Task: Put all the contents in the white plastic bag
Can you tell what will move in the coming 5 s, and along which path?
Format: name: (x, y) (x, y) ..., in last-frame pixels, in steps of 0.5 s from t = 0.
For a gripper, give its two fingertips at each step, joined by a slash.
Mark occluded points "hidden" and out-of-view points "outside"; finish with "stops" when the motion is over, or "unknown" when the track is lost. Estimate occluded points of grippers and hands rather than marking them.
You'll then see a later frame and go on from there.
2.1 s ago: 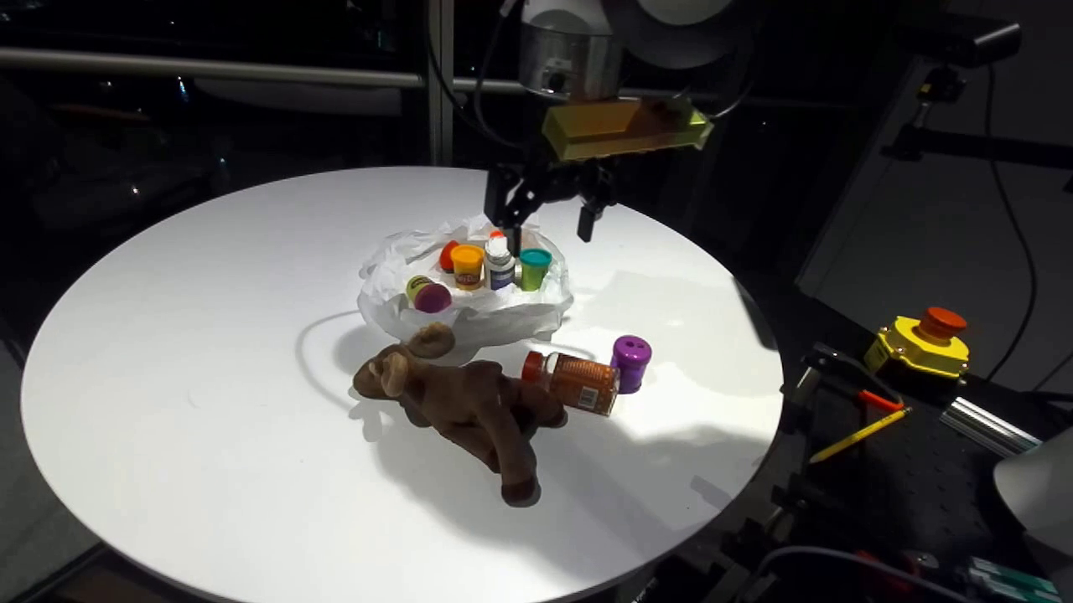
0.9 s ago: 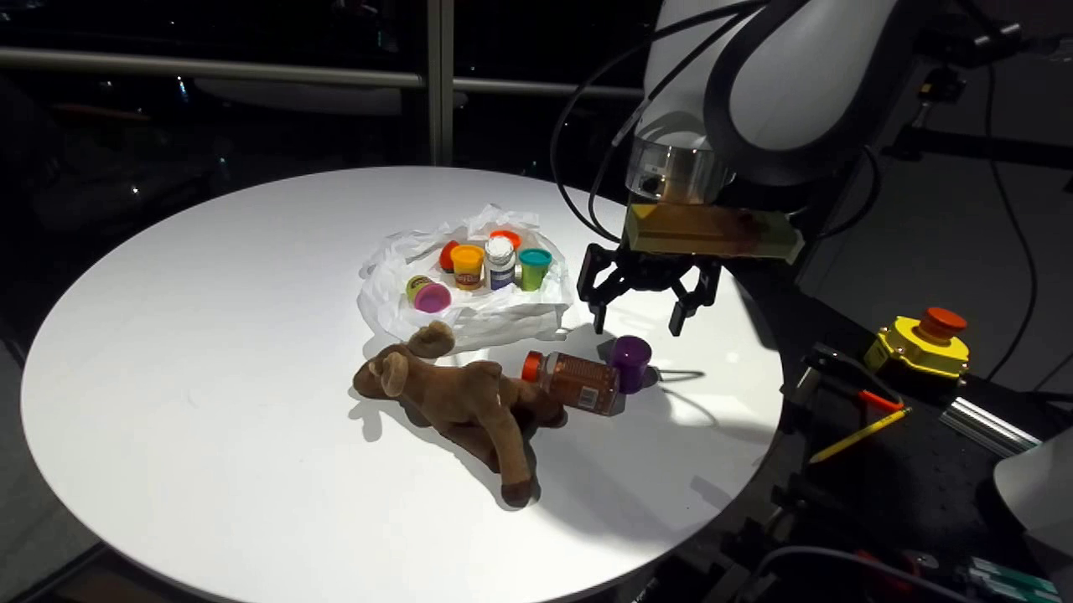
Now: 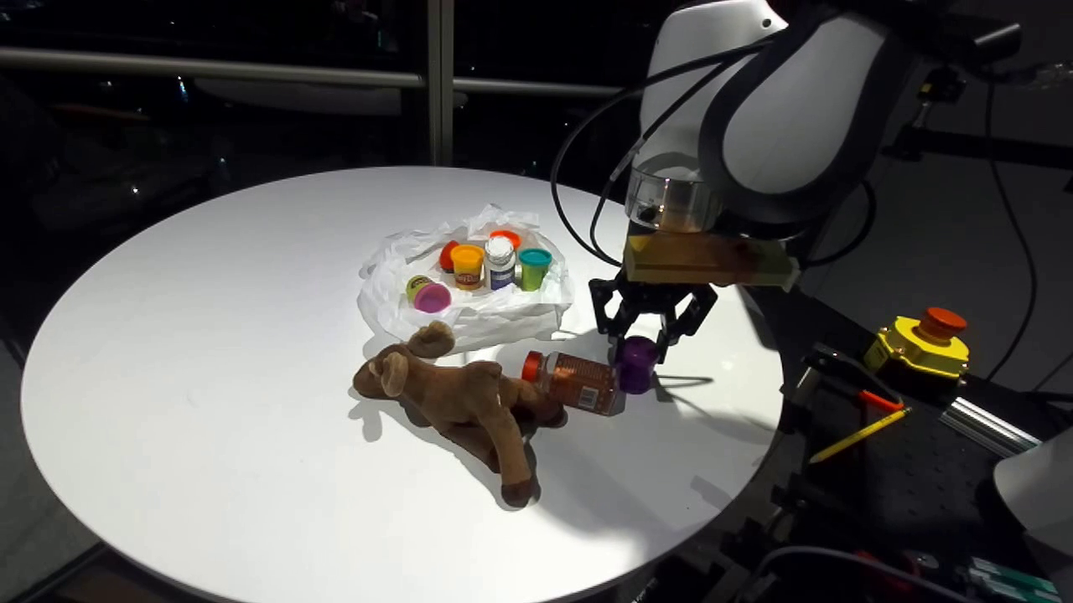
purple plastic tub: (635, 365) (602, 309) (517, 259) (484, 265) (478, 287) stops
gripper: (655, 359)/(618, 359) (627, 309)/(589, 306) (532, 240)/(491, 232) (499, 266)/(462, 261) (498, 282)/(460, 279) (510, 250)/(443, 258) (607, 265)/(559, 300) (640, 327)/(616, 380) (610, 346)/(588, 400) (588, 352)/(565, 400) (588, 366)/(572, 390)

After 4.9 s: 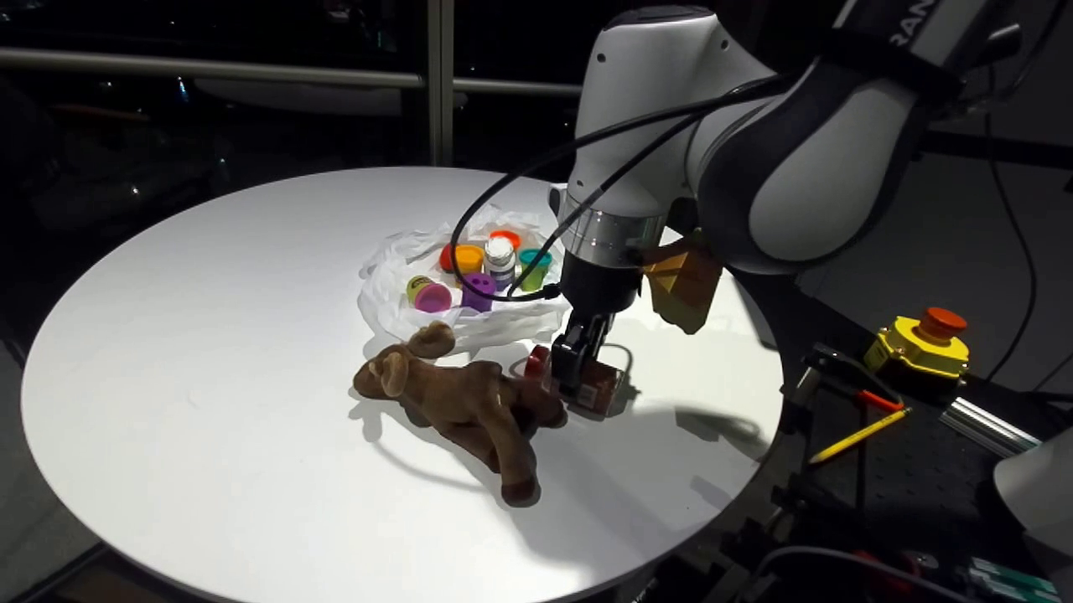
orange bottle with red cap: (575, 380) (544, 322) (505, 289) (463, 262) (445, 252) (458, 258) (463, 269) stops
gripper: (583, 367)/(568, 393) (571, 324)/(548, 341) (476, 238)/(442, 240) (433, 219)/(399, 217) (448, 244)/(417, 245) (472, 243)/(444, 250) (490, 233)/(449, 246) (493, 194)/(439, 201) (530, 214)/(465, 227) (515, 298)/(428, 329) (523, 356)/(455, 399)

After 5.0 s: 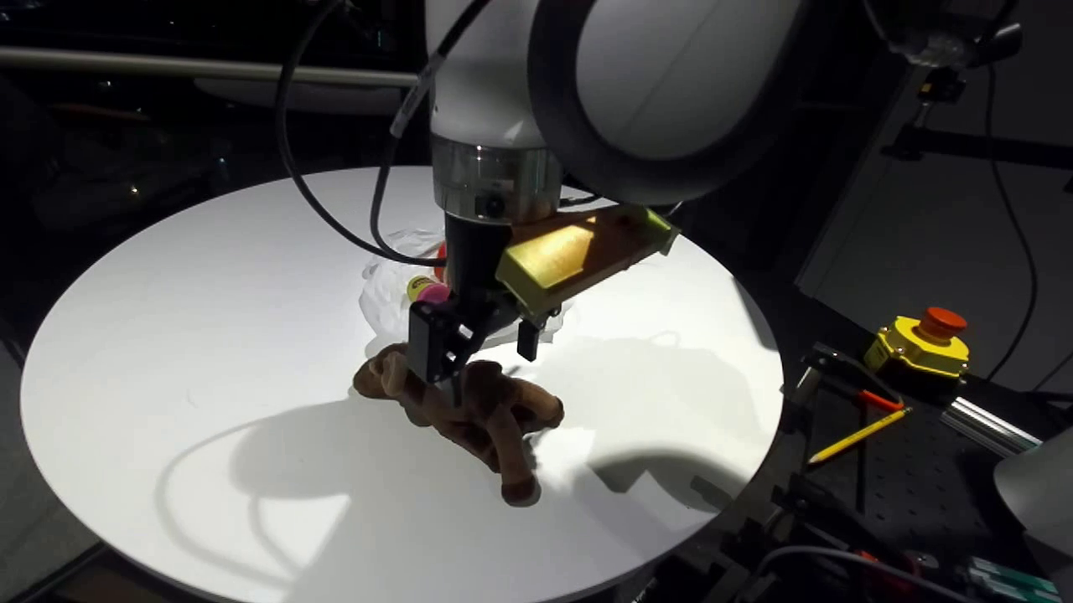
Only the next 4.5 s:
brown plush animal: (461, 405) (459, 386) (456, 367) (448, 323) (416, 178) (429, 207) (445, 232) (469, 240) stops
gripper: (523, 356)/(455, 399) (522, 359)/(463, 403) (509, 389)/(481, 410) (483, 329)/(471, 333) (448, 186)/(435, 183) (449, 214)/(437, 209) (458, 234)/(447, 229) (501, 243)/(475, 235) (521, 221)/(465, 203) (595, 175)/(529, 168)

